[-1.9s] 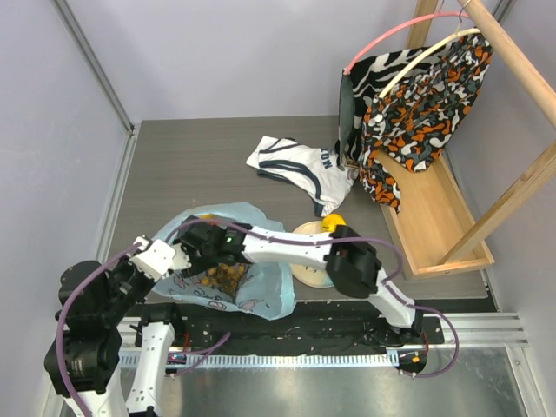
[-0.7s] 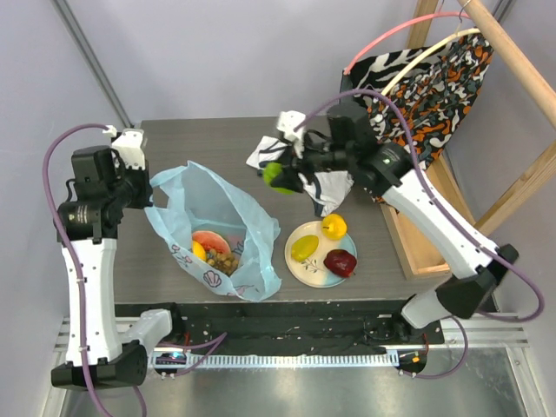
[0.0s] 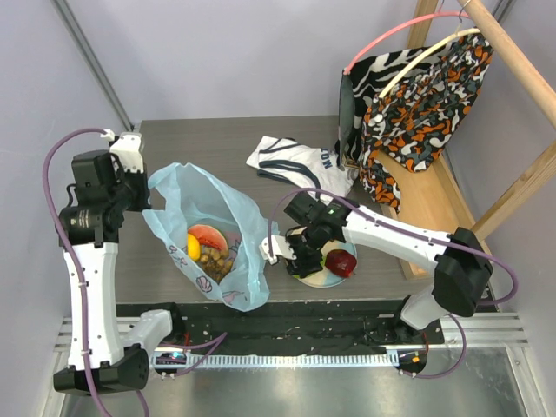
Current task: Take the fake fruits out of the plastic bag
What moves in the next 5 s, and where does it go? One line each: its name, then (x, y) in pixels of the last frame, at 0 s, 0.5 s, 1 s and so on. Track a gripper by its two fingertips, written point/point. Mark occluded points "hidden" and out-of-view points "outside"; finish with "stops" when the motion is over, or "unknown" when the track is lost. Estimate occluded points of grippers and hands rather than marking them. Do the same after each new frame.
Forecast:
light blue plastic bag: (211, 235) (211, 235) (210, 236) (216, 241) (217, 243) (217, 237) (216, 241) (211, 263) (217, 264) (216, 261) (210, 259)
green starfruit: (306, 266) (310, 257) (304, 254) (301, 252) (301, 252) (301, 252) (301, 252) hidden (301, 252) stops
yellow lemon: (192, 247) (192, 247) (193, 247) (193, 248) (193, 249) (193, 250) (195, 254) (195, 266) stops
watermelon slice: (208, 238) (208, 238) (208, 238) (209, 239) (209, 238) (206, 236) (204, 235) hidden (215, 259) (213, 256) (208, 253)
bunch of brown longans: (215, 262) (215, 262) (215, 264) (214, 268) (211, 266) (216, 260) (218, 264) (214, 284) (219, 281) stops
robot's left gripper: (147, 191)/(147, 191) (147, 193)/(147, 193) (152, 196)/(152, 196) (158, 207)/(158, 207) (164, 213)/(164, 213) (165, 228)/(165, 228) (166, 237)/(166, 237) (159, 231)/(159, 231) (150, 222)/(150, 222) (146, 218)/(147, 218) (145, 245)/(145, 245)
robot's right gripper: (300, 274)/(293, 259) (300, 269)/(294, 254) (295, 267)/(288, 241) (261, 234)/(263, 201) (208, 236)/(211, 221) (213, 234)/(226, 215) (221, 252)/(231, 233) (196, 267)/(201, 243) (200, 259)/(203, 238) (193, 252)/(196, 243) (194, 257)/(204, 239)

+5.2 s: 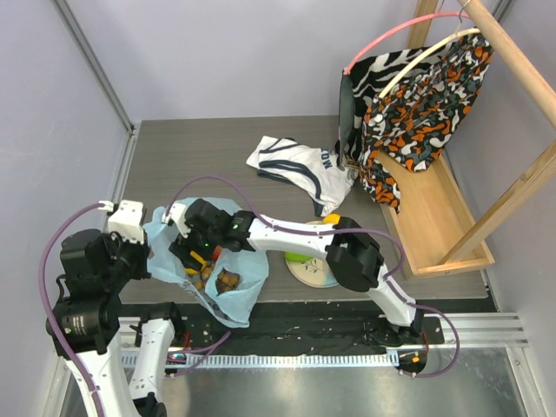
light blue plastic bag: (208, 259) (210, 260) (213, 260) (213, 254) (211, 250) (211, 250) (210, 252) (211, 250) (207, 250) stops
yellow lemon: (195, 263) (190, 253) (178, 236) (226, 236) (308, 276) hidden (317, 273) stops
watermelon slice: (206, 253) (205, 252) (204, 248) (204, 240) (206, 235) (206, 235) (205, 235) (201, 237) (197, 240) (189, 248) (189, 252)
bunch of brown longans: (216, 280) (216, 280) (218, 277) (215, 273) (212, 269) (212, 269) (212, 270) (211, 271) (210, 267) (211, 273) (215, 273)
robot's left gripper: (148, 247)/(149, 247) (153, 247)/(153, 247) (154, 237)/(154, 237) (155, 207)/(155, 207) (156, 207)/(156, 207) (157, 209)/(157, 209) (160, 213)/(160, 213) (160, 218)/(161, 218) (162, 231)/(163, 231) (172, 243)/(173, 243) (173, 244)/(173, 244)
robot's right gripper: (186, 265)/(197, 243) (190, 275)/(201, 253) (187, 258)/(191, 239) (241, 241)/(240, 219) (320, 283)/(313, 263) (318, 277)/(312, 257) (274, 250)/(274, 215) (199, 259)/(200, 246) (202, 238)/(211, 218) (197, 244)/(209, 220) (191, 254)/(194, 242)

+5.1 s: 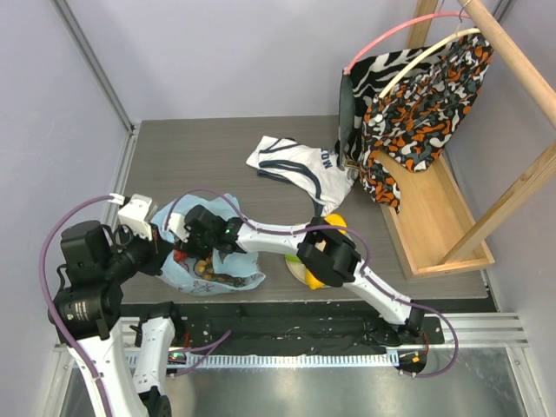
light blue plastic bag: (207, 247) (212, 242) (219, 219) (226, 223) (209, 221) (198, 220) (198, 221) (199, 221) (199, 223) (201, 224) (203, 226)
watermelon slice: (189, 253) (191, 230) (205, 222) (225, 211) (287, 228) (328, 242) (330, 248) hidden hidden (343, 241) (343, 241)
bunch of brown longans: (215, 273) (220, 258) (229, 243) (229, 236) (213, 237) (202, 237) (202, 237) (202, 237) (202, 238) (200, 242) (198, 248)
robot's left gripper: (173, 243)/(173, 243) (166, 215)/(166, 215) (155, 190)/(156, 190) (152, 188)/(152, 188) (135, 187)/(135, 187) (134, 187)/(134, 187) (134, 188)/(134, 188) (135, 188)/(135, 188) (137, 190)/(137, 189) (140, 211)/(140, 211) (141, 229)/(141, 229)
robot's right gripper: (191, 254)/(194, 242) (207, 233)/(211, 219) (234, 229)/(237, 213) (231, 208)/(233, 190) (330, 225)/(330, 209) (346, 230)/(342, 215) (345, 236)/(340, 222) (346, 239)/(338, 216) (318, 219)/(317, 192) (206, 226)/(207, 209) (202, 247)/(211, 232)

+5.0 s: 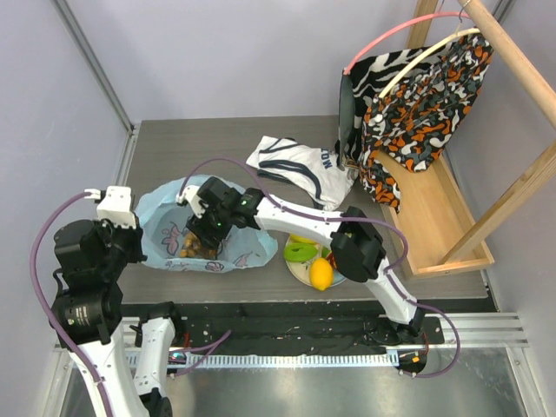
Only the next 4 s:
light blue plastic bag: (203, 225) (203, 232) (202, 220) (198, 208) (198, 205) (197, 204) (195, 193) (189, 171) (184, 162)
bunch of brown longans: (198, 247) (198, 258) (193, 236) (235, 228) (304, 249) (315, 255) stops
robot's left gripper: (141, 228)/(141, 228) (146, 231)/(146, 231) (148, 222)/(149, 222) (147, 205)/(147, 205) (148, 202)/(148, 202) (148, 202)/(148, 202) (155, 196)/(155, 196) (133, 126)/(151, 125) (140, 215)/(175, 214)
robot's right gripper: (204, 246)/(212, 232) (201, 263)/(206, 251) (195, 227)/(196, 223) (261, 226)/(261, 221) (319, 249)/(319, 244) (326, 254)/(326, 233) (311, 238)/(315, 206) (300, 204)/(319, 177) (320, 212)/(344, 190)

